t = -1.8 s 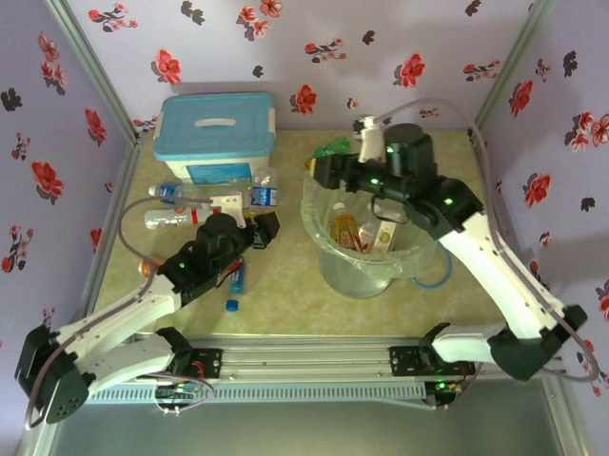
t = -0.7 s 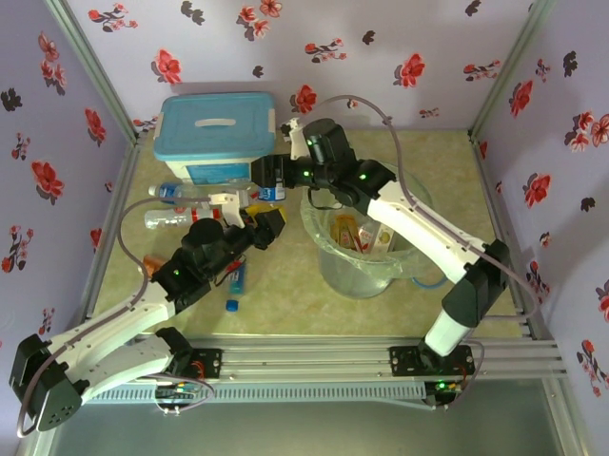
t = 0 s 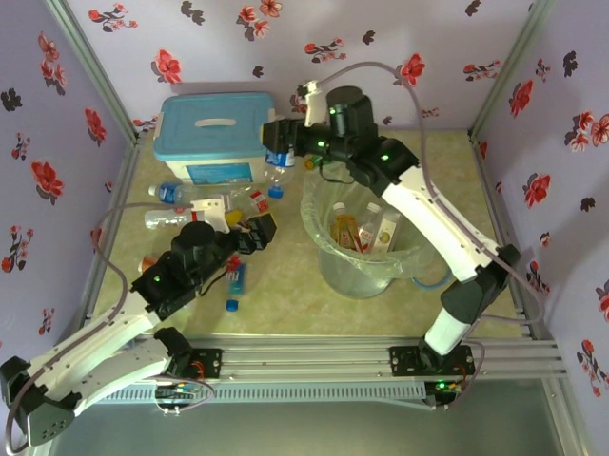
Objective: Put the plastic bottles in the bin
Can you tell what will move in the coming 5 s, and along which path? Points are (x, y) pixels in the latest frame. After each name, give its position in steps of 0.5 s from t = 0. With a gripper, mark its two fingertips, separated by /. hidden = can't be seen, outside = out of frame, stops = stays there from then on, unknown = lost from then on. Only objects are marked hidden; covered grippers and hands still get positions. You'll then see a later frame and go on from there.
clear bottle with blue label: (280, 158) (366, 159) (376, 209) (372, 235) (375, 241) stops
square bottle with teal and red label: (235, 280) (235, 280) (235, 280) (235, 280) (234, 280) (234, 277) (236, 272) (249, 229) (255, 200) (253, 194) (248, 188)
robot's left gripper: (236, 210)/(267, 207) (217, 256)/(248, 250) (211, 277)/(240, 271) (212, 278)/(240, 272) (214, 283)/(241, 278) (218, 284)/(239, 279) (221, 281)/(237, 277) (237, 234)/(252, 231) (242, 205)/(256, 205) (237, 204)/(252, 203) (229, 204)/(255, 202)
robot's right gripper: (263, 129)/(282, 126) (355, 126)/(377, 125) (365, 188)/(388, 186) (370, 193)/(393, 188) (361, 217)/(376, 213) (362, 185)/(385, 182) (365, 181)/(388, 180) (338, 170)/(362, 167) (254, 172)/(284, 165) (239, 178)/(256, 175) (238, 173)/(251, 171)

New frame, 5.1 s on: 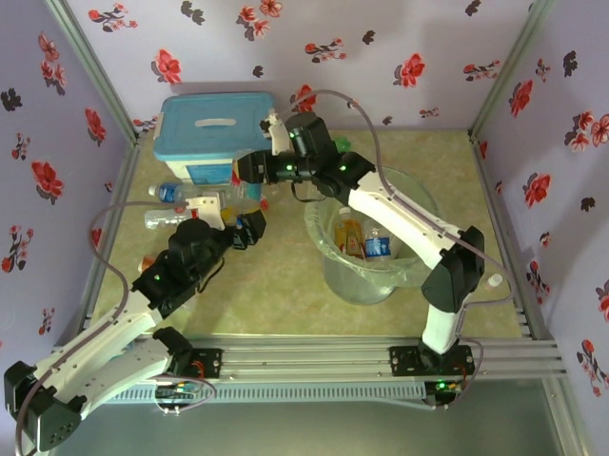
square bottle with teal and red label: (247, 186) (290, 137) (367, 163) (358, 219) (355, 229) (351, 237) stops
clear bottle with green neck label: (169, 298) (169, 298) (169, 298) (169, 298) (169, 298) (169, 298) (169, 298) hidden hidden hidden (258, 180)
robot's left gripper: (227, 205)/(255, 203) (216, 222)/(246, 214) (202, 240)/(229, 226) (172, 268)/(199, 244) (162, 281)/(189, 257) (158, 294)/(184, 269) (173, 314)/(188, 287) (179, 307)/(187, 288) (173, 307)/(178, 293) (177, 266)/(184, 254) (261, 203)/(272, 200)
robot's right gripper: (237, 167)/(250, 164) (294, 114)/(308, 112) (375, 132)/(390, 133) (345, 211)/(359, 212) (357, 199)/(380, 199) (345, 217)/(356, 216) (363, 189)/(382, 189) (364, 193)/(384, 193) (364, 191)/(384, 192) (364, 170)/(381, 172) (299, 142)/(327, 144)

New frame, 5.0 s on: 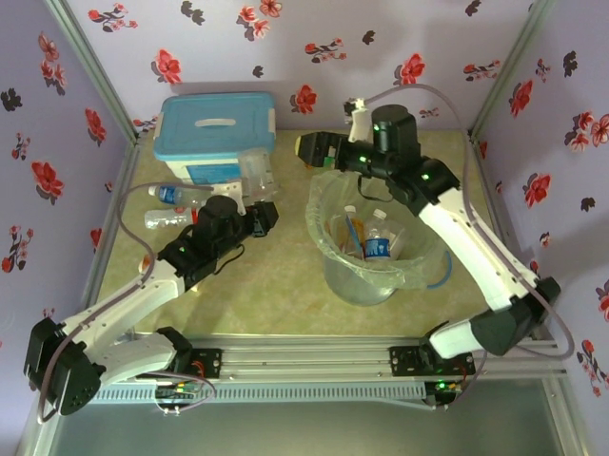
clear bottle with green neck label: (258, 180) (275, 177) (281, 172) (299, 161) (340, 141) (366, 155) (382, 191) (399, 228) (405, 245) stops
robot's left gripper: (260, 203)/(272, 200) (280, 201)/(290, 201) (283, 199)/(294, 200) (268, 201)/(295, 202) (228, 220)/(255, 206) (233, 209)/(262, 198) (237, 198)/(268, 190) (233, 201)/(262, 193) (228, 203)/(258, 195) (223, 205)/(252, 196) (179, 249)/(207, 226)
robot's right gripper: (300, 142)/(328, 144) (270, 148)/(294, 153) (270, 148)/(284, 150) (278, 136)/(291, 140) (315, 84)/(329, 88) (381, 142)/(404, 142) (379, 203)/(400, 202) (377, 183)/(409, 183) (391, 214)/(403, 214) (385, 226)/(396, 226) (359, 183)/(384, 183)

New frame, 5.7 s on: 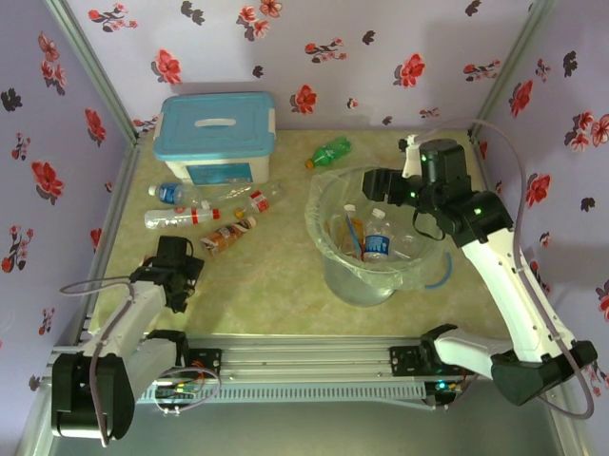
orange-brown coffee bottle: (169, 273) (168, 273) (159, 262) (153, 242) (214, 207) (269, 185) (291, 183) (300, 168) (313, 140) (387, 179) (390, 240)
robot's left gripper: (179, 294)/(189, 265) (179, 295)/(185, 275) (176, 276)/(179, 264) (171, 259)/(175, 249) (209, 223)/(217, 216) (273, 204)/(282, 205) (286, 205)/(295, 208) (286, 201)/(300, 206) (272, 199)/(298, 209) (277, 192)/(304, 192) (288, 190)/(315, 190)
robot's right gripper: (368, 178)/(395, 178) (369, 187)/(396, 187) (373, 185)/(400, 186) (369, 184)/(393, 186) (358, 178)/(382, 181) (302, 168)/(331, 163) (281, 164)/(301, 161) (286, 160)/(301, 158) (312, 110)/(328, 109) (380, 156)/(400, 152) (376, 224)/(397, 218)

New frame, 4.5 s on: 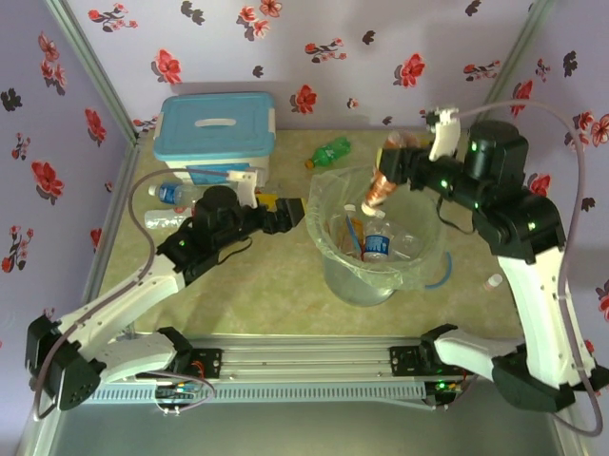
square bottle with teal and red label: (347, 236) (349, 238) (353, 246) stops
clear bottle with green neck label: (402, 249) (406, 252) (407, 263) (407, 264) (407, 263) hidden (404, 262) stops
orange-brown coffee bottle: (386, 175) (390, 236) (381, 256) (382, 257) (381, 259) (378, 265) stops
bin with plastic liner: (374, 236) (376, 237) (379, 246) stops
robot's left gripper: (276, 193)/(302, 194) (288, 190)/(315, 190) (289, 191)/(316, 190) (290, 190)/(316, 189) (291, 192)/(317, 190) (291, 194)/(317, 192) (238, 194)/(270, 188) (196, 225)/(230, 222) (205, 228)/(236, 234) (213, 239)/(236, 242) (220, 243)/(237, 245)
robot's right gripper: (380, 150)/(400, 146) (376, 222)/(396, 216) (371, 244)/(389, 240) (370, 224)/(401, 213) (378, 223)/(388, 219) (371, 250)/(379, 249) (363, 198)/(393, 190) (362, 184)/(395, 177) (369, 193)/(402, 187) stops

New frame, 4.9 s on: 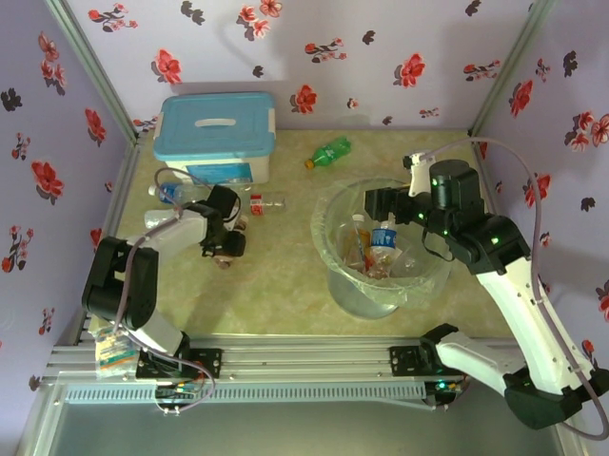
brown Nescafe bottle: (231, 242) (250, 211) (274, 183) (280, 178) (319, 165) (388, 169) (384, 200) (374, 210) (370, 214) (370, 213) (377, 214)
robot's left gripper: (218, 243)/(235, 245) (240, 216)/(258, 219) (265, 188)/(282, 194) (271, 189)/(287, 195) (264, 186)/(293, 198) (297, 184)/(325, 194) (301, 186)/(329, 196) stops
robot's right gripper: (371, 192)/(404, 187) (338, 179)/(368, 173) (283, 167)/(306, 164) (275, 167)/(284, 166) (308, 116)/(318, 113) (390, 153)/(403, 151) (370, 186)/(383, 180) (358, 192)/(370, 184) (360, 198)/(371, 194) (363, 198)/(375, 196) (389, 189)/(416, 185)

